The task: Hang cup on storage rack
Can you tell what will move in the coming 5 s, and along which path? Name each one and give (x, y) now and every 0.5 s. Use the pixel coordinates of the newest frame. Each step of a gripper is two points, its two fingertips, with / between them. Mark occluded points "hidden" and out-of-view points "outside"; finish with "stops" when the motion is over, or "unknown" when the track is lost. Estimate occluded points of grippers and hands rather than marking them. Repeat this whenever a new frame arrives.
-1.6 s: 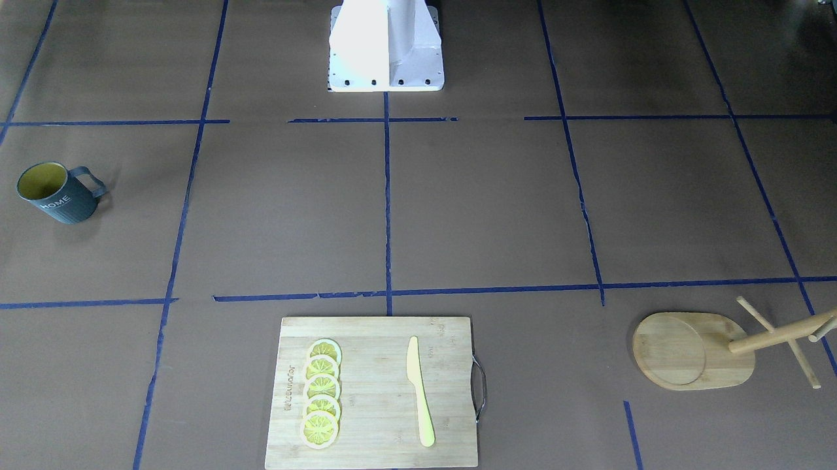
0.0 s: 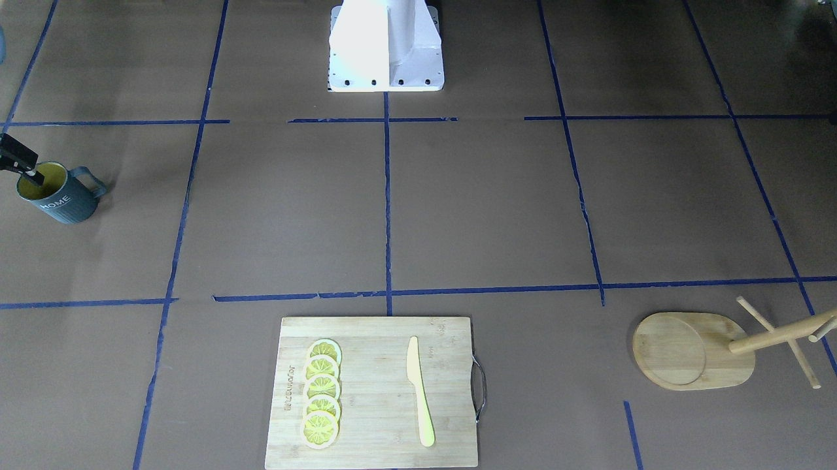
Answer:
blue mug with yellow interior: (60, 193) (63, 192) (66, 191) (75, 191) (116, 193) (163, 194) (241, 188) (318, 183) (388, 179) stops
robot's right gripper: (42, 182)/outside (60, 185)/(12, 192) (67, 190)/(25, 196) (54, 195)/(51, 195) (71, 191)/(69, 192) (167, 202)/(165, 203) (314, 185)/(312, 185) (369, 175)/(367, 174) (367, 177)/(365, 177) (383, 179)/(357, 178) (390, 162)/(342, 162)

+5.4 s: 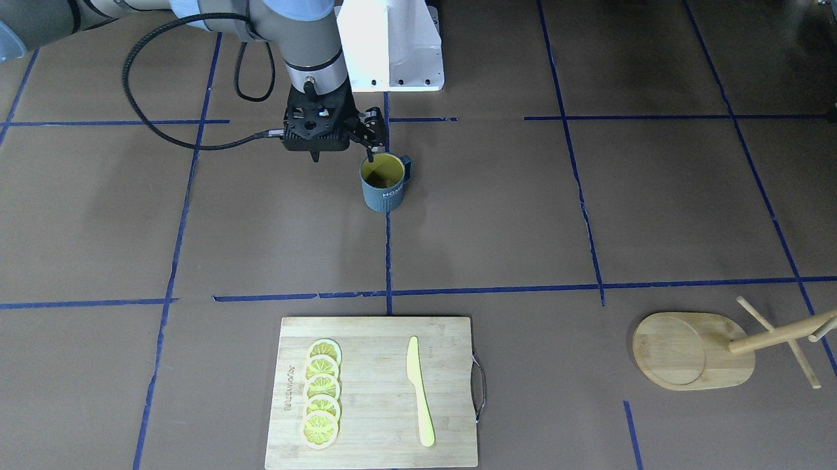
robot's left gripper: outside/(829, 119) outside/(831, 121) outside outside outside/(822, 148) (755, 180)/(711, 149) (621, 186)/(586, 151) (479, 163)/(451, 130) (427, 170)/(399, 140) (419, 184)/(390, 156) (414, 190)/(387, 165)
robot's right gripper: (364, 158)/(313, 159) (220, 196)/(162, 204) (27, 195)/outside outside outside stops

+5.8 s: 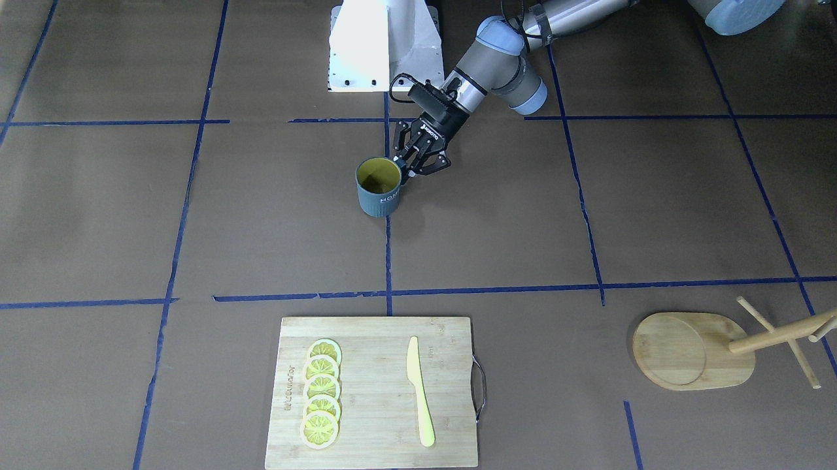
blue mug with yellow interior: (381, 187) (386, 176) (392, 166) (487, 220) (593, 278) (686, 324) (774, 366) (790, 347) (802, 348) (811, 350) (810, 351)
robot's left gripper: (399, 183)/(392, 177) (385, 163)/(376, 156) (390, 152)/(384, 143) (448, 177)/(450, 170) (607, 279)/(623, 278) (706, 328)/(725, 328) (743, 331)/(762, 331) (765, 315)/(783, 315) (792, 319)/(811, 320) (796, 315)/(814, 315) (778, 312)/(826, 313)

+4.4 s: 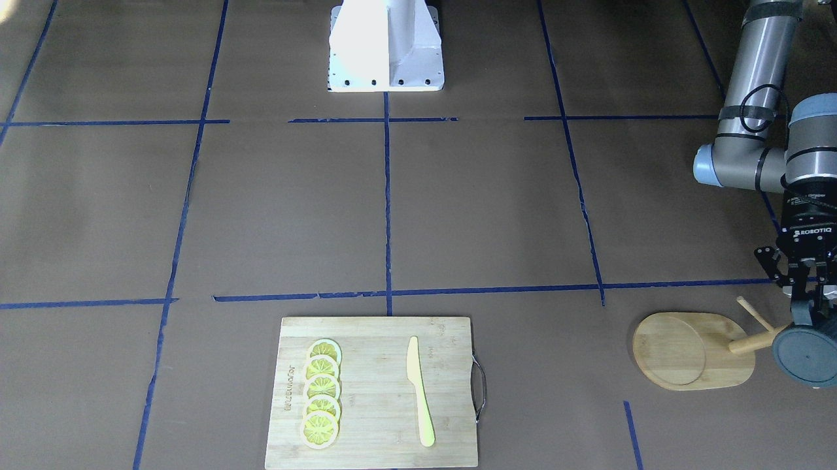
robot's left gripper: (796, 316)/(815, 316) (785, 314)/(820, 315) (765, 304)/outside (775, 277)/outside (774, 213)/outside (745, 193)/(753, 170) (769, 212)/(732, 191) outside/(792, 218) outside outside/(832, 143) outside

